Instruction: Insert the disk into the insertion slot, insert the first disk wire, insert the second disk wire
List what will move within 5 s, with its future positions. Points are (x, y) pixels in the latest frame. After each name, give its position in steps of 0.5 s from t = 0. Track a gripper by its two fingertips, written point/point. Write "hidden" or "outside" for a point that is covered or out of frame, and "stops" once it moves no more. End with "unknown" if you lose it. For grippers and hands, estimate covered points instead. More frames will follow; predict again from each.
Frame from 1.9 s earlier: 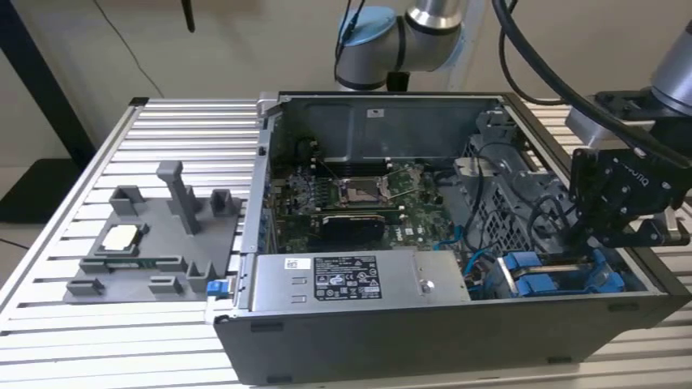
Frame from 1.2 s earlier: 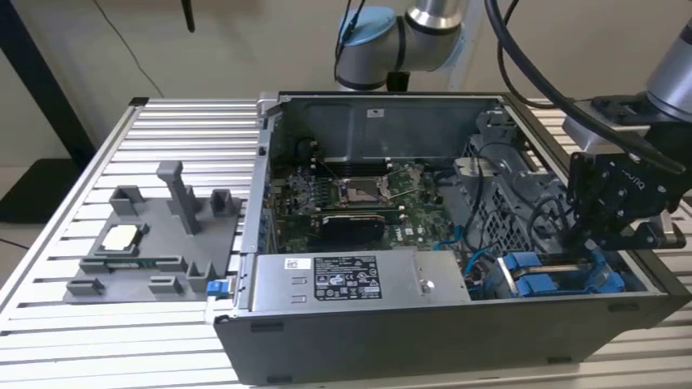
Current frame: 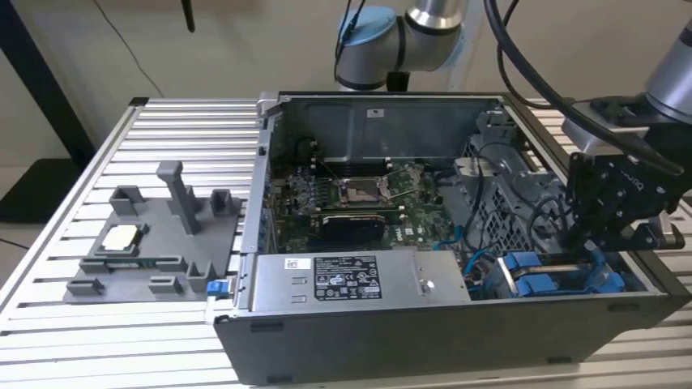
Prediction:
gripper: (571, 248)/(576, 255) (571, 244)/(580, 256) (576, 238)/(585, 250) (583, 230)/(592, 242) (588, 223)/(598, 235) (591, 218)/(601, 230) (592, 218)/(602, 230) (598, 218)/(608, 230) (602, 218)/(612, 230) (599, 213)/(608, 225) (596, 208)/(605, 220)

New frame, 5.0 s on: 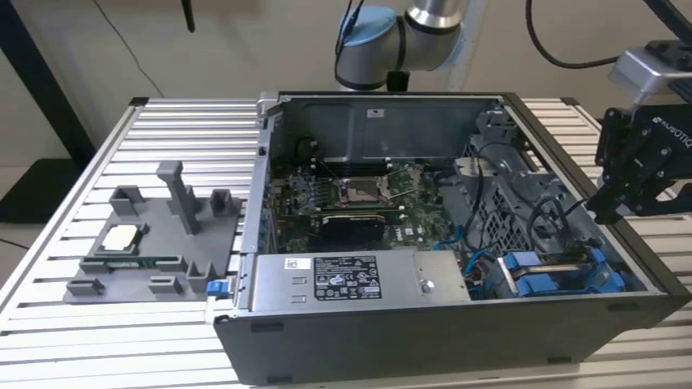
black disk cable: (551, 211) (551, 211) (550, 210) (548, 209) (545, 209) (545, 209) (544, 208) (543, 207) (542, 205) stops
gripper: (596, 208)/(605, 220) (599, 207)/(607, 219) (594, 205)/(602, 217) (589, 198)/(597, 210) (590, 201)/(592, 205) (590, 202)/(593, 206) (590, 201)/(592, 205) (588, 196)/(590, 201) (584, 194)/(586, 198) (578, 193)/(580, 197) (572, 192)/(574, 196)

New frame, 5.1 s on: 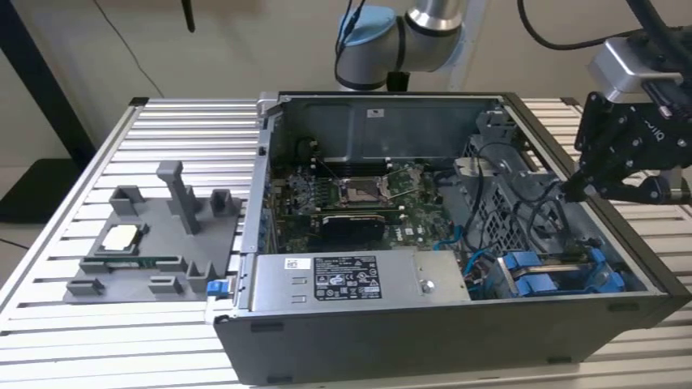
gripper: (571, 192)/(573, 196) (563, 192)/(565, 197) (555, 192)/(558, 197) (549, 193)/(551, 198) (547, 195)/(549, 199) (546, 195)/(548, 199) (546, 198)/(548, 203) (546, 203)/(548, 207) (545, 208)/(547, 213) stops

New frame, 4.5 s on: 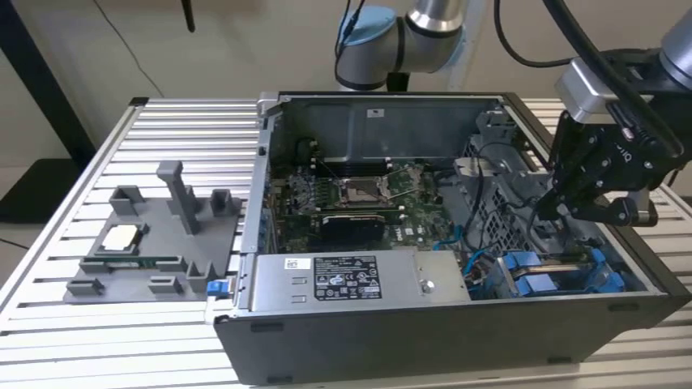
gripper: (545, 210)/(547, 215) (546, 213)/(548, 218) (547, 218)/(549, 222) (547, 218)/(549, 223) (545, 220)/(548, 225) (543, 223)/(546, 228) (544, 226)/(546, 231) (546, 230)/(548, 235) (547, 234)/(550, 238) (550, 238)/(552, 243) (551, 242)/(554, 247)

